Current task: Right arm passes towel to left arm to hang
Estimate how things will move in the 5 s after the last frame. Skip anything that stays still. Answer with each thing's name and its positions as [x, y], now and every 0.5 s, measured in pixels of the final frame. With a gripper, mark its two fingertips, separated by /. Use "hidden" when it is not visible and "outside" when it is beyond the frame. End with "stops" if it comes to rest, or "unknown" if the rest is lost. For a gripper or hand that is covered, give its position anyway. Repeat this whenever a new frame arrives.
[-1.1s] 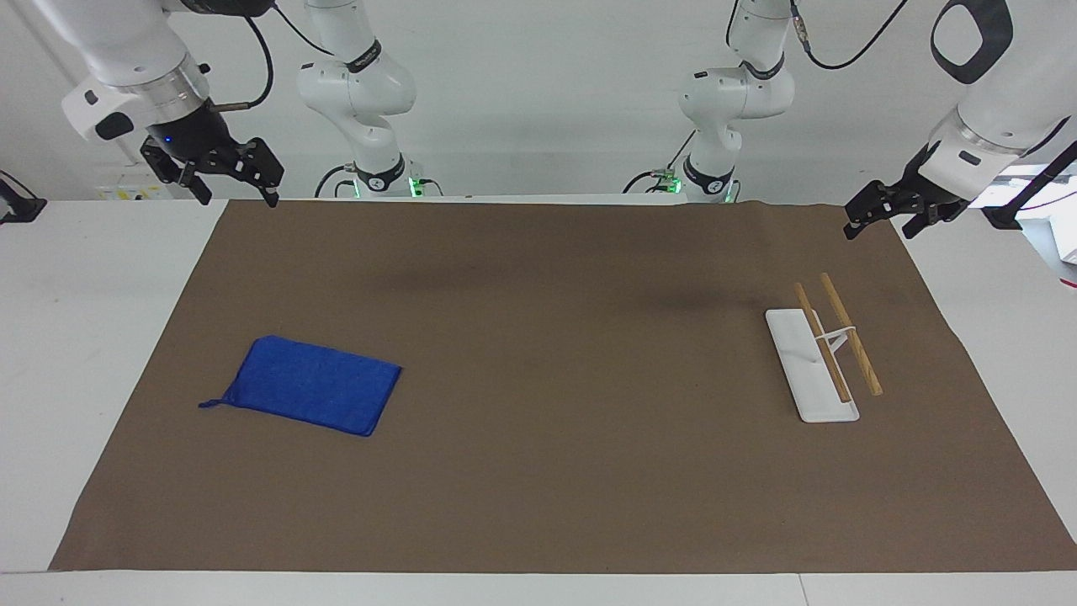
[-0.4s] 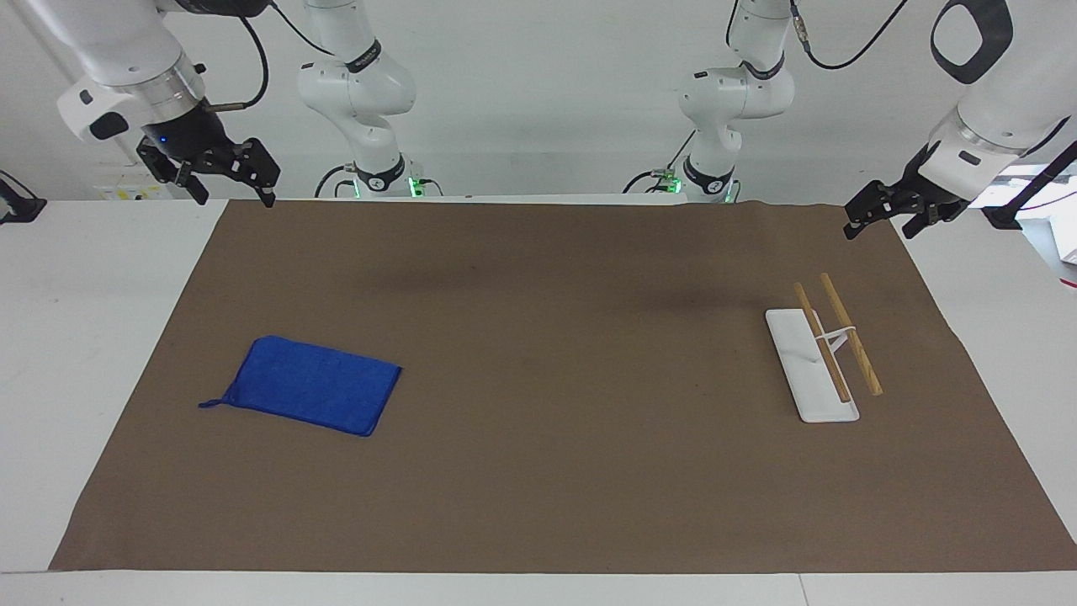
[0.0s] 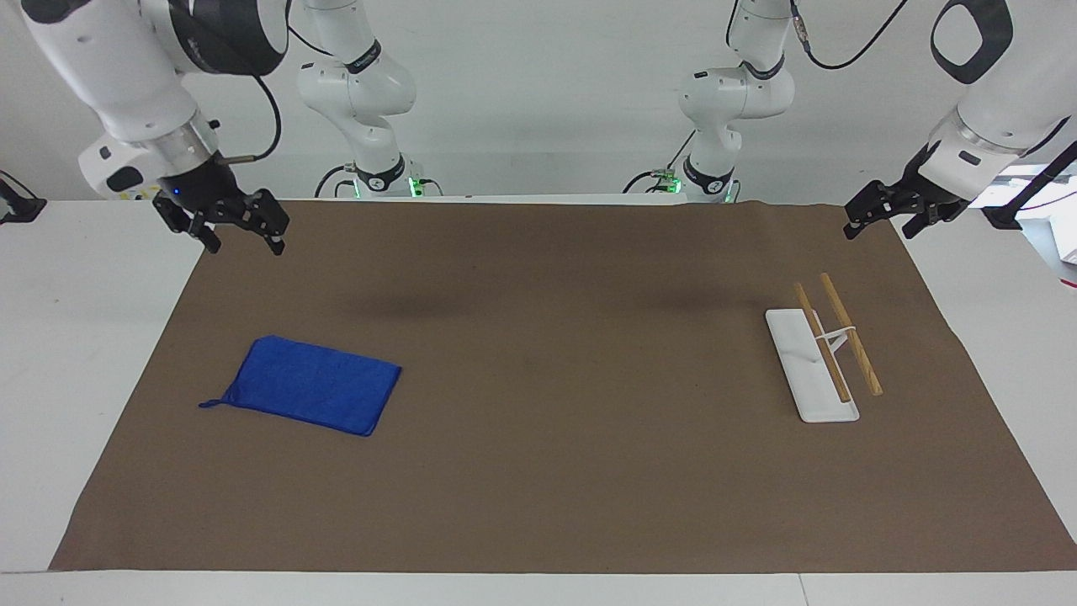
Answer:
blue towel: [313, 384] [313, 384] [313, 384] [313, 384] [313, 384] [316, 385] [333, 369] [391, 329] [497, 291] [550, 285] [555, 283]
robot's left gripper: [853, 233]/[907, 232] [853, 233]/[908, 232] [855, 234]/[908, 232] [854, 235]/[907, 232] [854, 235]/[907, 232] [854, 235]/[907, 232] [854, 235]/[907, 232] [843, 237]/[890, 224] [699, 253]/[731, 225] [621, 262]/[638, 233] [607, 297]/[622, 266]
robot's right gripper: [224, 245]/[282, 247] [272, 361]/[315, 370] [294, 361]/[337, 368] [298, 358]/[341, 361] [304, 356]/[341, 358] [316, 358]/[327, 358] [322, 346]/[325, 346] [394, 295]/[397, 296] [490, 259]/[491, 260] [546, 254]/[548, 256] [552, 251]/[553, 253]

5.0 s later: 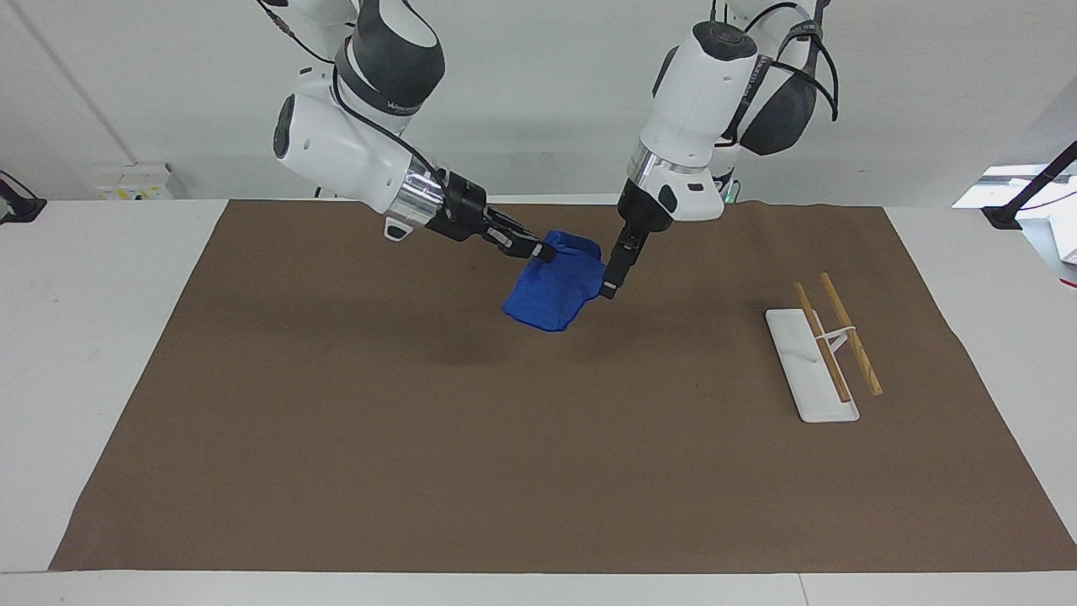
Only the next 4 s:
blue towel: [555, 283] [556, 283] [584, 287] [652, 296] [700, 317] [818, 348] [846, 352] [847, 349] [834, 360]
robot's left gripper: [608, 294]/[623, 263] [602, 301]/[609, 286] [608, 288]/[608, 287] [649, 263]/[650, 262] [754, 286]/[755, 286] [854, 317]/[854, 316] [927, 325]/[928, 324] [933, 311]/[933, 311] [940, 320]/[952, 303]
robot's right gripper: [552, 252]/[553, 253] [553, 251]/[554, 253] [553, 251]/[554, 253] [508, 260]/[532, 274] [309, 260]/[356, 264] [211, 210]/[272, 222] [186, 189]/[248, 201] [205, 188]/[268, 195] [203, 187]/[265, 194]

